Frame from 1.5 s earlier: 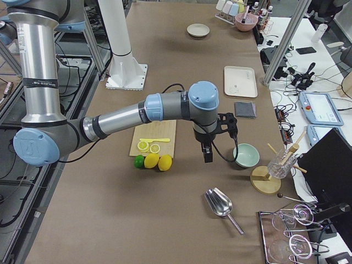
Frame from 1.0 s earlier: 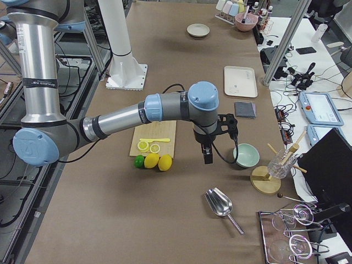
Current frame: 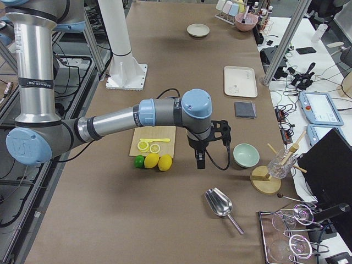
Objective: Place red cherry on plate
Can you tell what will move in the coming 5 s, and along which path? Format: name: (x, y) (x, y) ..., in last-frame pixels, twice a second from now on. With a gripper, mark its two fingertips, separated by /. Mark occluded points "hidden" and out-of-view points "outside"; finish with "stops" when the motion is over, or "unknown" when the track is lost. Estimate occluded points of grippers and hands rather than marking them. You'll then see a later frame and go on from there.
round cream plate: (198, 30) (198, 30) (198, 30) (198, 30) (198, 30) (199, 29) (205, 23) (210, 16) (207, 40) (203, 57) (201, 67)
robot's left gripper: (199, 4)/(200, 5) (200, 14)/(200, 16) (200, 22)/(200, 25) (199, 25)/(198, 28) (198, 28)/(198, 30) (198, 30)/(197, 30) (200, 23)/(200, 24) (207, 16)/(207, 16) (205, 33)/(205, 33) (197, 57)/(197, 57) (195, 67)/(195, 68)
robot's right gripper: (199, 146)/(201, 166) (198, 146)/(200, 166) (197, 147)/(200, 167) (197, 147)/(199, 167) (196, 147)/(198, 167) (196, 147)/(198, 167) (197, 146)/(199, 166) (197, 146)/(199, 166) (197, 147)/(198, 167) (195, 150)/(196, 171) (195, 152)/(195, 173)

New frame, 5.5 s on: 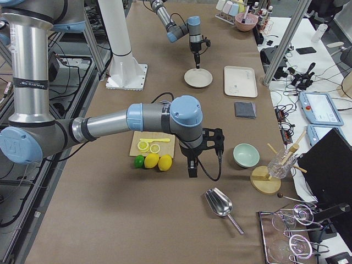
pair of dark red cherries: hidden hidden (158, 118) (158, 118) (158, 118) (158, 118) (158, 118) (158, 118) (159, 117) (168, 110) (176, 103)
robot's left gripper: (195, 70)/(196, 71) (198, 57)/(200, 60) (204, 32)/(206, 34) (205, 16)/(205, 17) (204, 11)/(204, 13) (203, 10)/(203, 12) (202, 9)/(202, 11) (201, 9)/(201, 11) (202, 9)/(202, 11) stops
robot's right gripper: (194, 152)/(195, 174) (198, 148)/(199, 169) (205, 129)/(206, 148) (197, 97)/(197, 112) (180, 89)/(180, 101) (163, 95)/(162, 106) (160, 106)/(159, 116) (161, 111)/(160, 120) (162, 114)/(161, 119) (162, 117)/(162, 117) (170, 110)/(170, 111)

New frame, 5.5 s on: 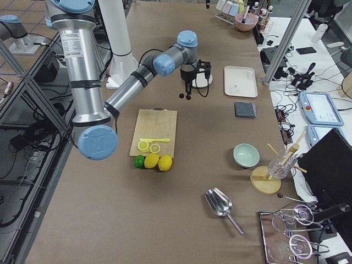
pair of dark red cherries: (185, 96) (195, 75) (202, 62) (199, 70) (195, 75) (193, 78) (192, 78) hidden hidden hidden hidden
robot's left gripper: (205, 10)/(205, 12) (205, 11)/(206, 13) (206, 11)/(206, 13) (206, 10)/(207, 13) (206, 10)/(207, 13) (206, 10)/(207, 13) (207, 10)/(208, 13) (206, 10)/(206, 13) (204, 7)/(204, 10) outside/(202, 3) outside
robot's right gripper: (189, 93)/(189, 94) (206, 66)/(206, 66) (206, 58)/(206, 58) (203, 67)/(203, 67) (197, 73)/(197, 73) (195, 76)/(195, 76) (196, 69)/(195, 73) (203, 65)/(202, 74) (215, 92)/(217, 104) (212, 120)/(216, 136) (200, 122)/(202, 139)

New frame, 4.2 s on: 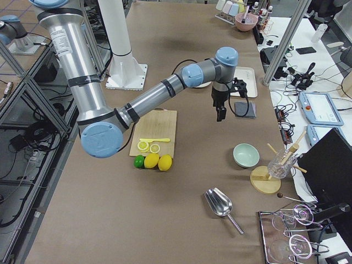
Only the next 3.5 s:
robot's left gripper: (203, 4)/(203, 7) outside/(201, 0) outside/(199, 3) (198, 6)/(199, 9) (197, 7)/(197, 10) (198, 6)/(198, 10) stops
robot's right gripper: (215, 107)/(219, 121) (207, 124)/(211, 141) (197, 119)/(199, 136) (196, 121)/(197, 138) (197, 121)/(199, 139) stops

